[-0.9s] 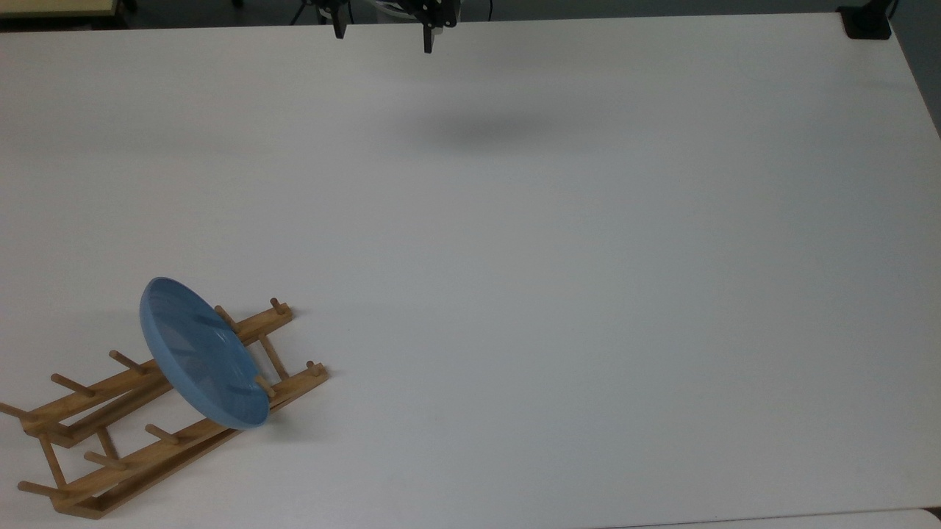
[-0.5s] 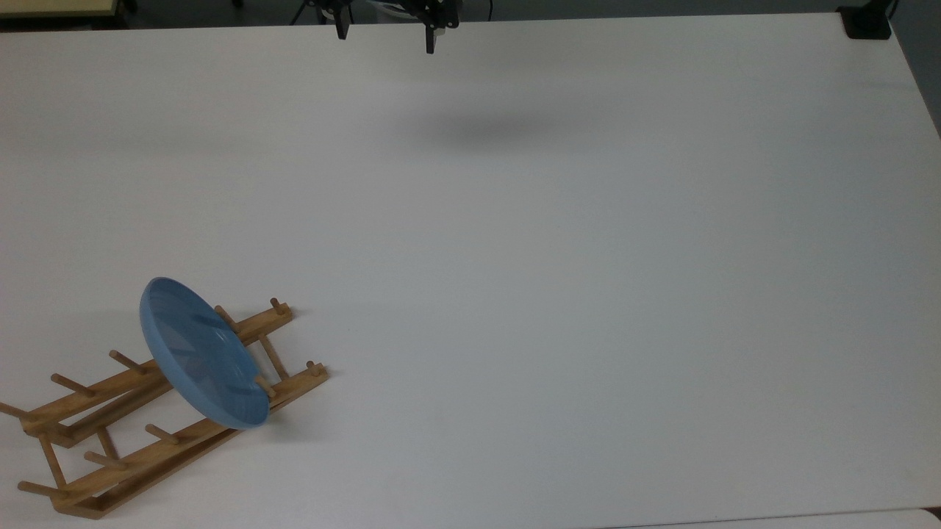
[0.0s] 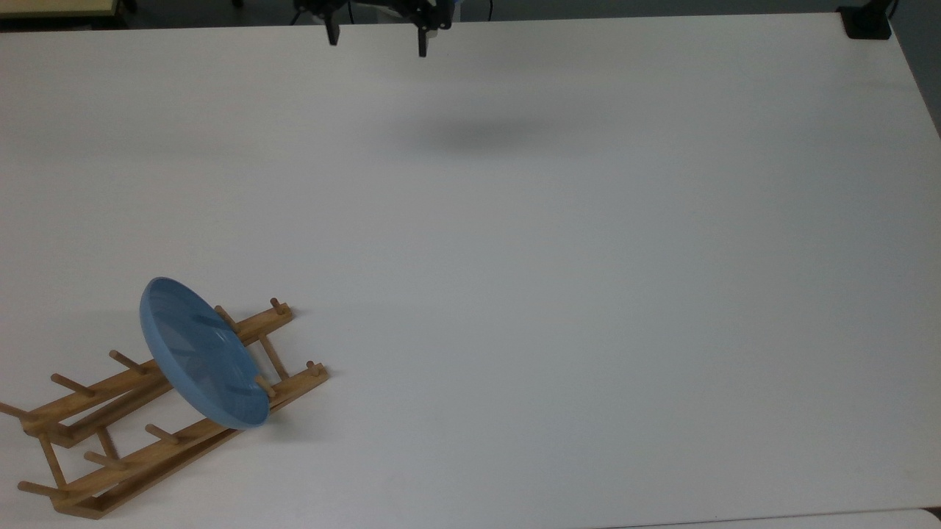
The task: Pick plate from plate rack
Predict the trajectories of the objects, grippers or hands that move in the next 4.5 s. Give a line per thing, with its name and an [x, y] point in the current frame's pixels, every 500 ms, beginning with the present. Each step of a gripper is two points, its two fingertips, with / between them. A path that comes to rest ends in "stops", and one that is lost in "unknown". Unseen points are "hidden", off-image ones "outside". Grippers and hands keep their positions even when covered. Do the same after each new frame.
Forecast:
blue plate: [204, 353] [204, 353] [204, 353] [204, 353] [202, 352] [180, 342] [242, 318] [362, 244] [411, 172] [416, 141]
gripper: [336, 41]/[417, 52] [219, 153]/[299, 172] [140, 237]/[190, 258] [124, 264]/[167, 285] [136, 278]/[153, 287] [131, 279]/[135, 281] [123, 236]/[127, 238] [306, 209]/[310, 210] [336, 159]/[339, 158] [365, 188]/[372, 184]

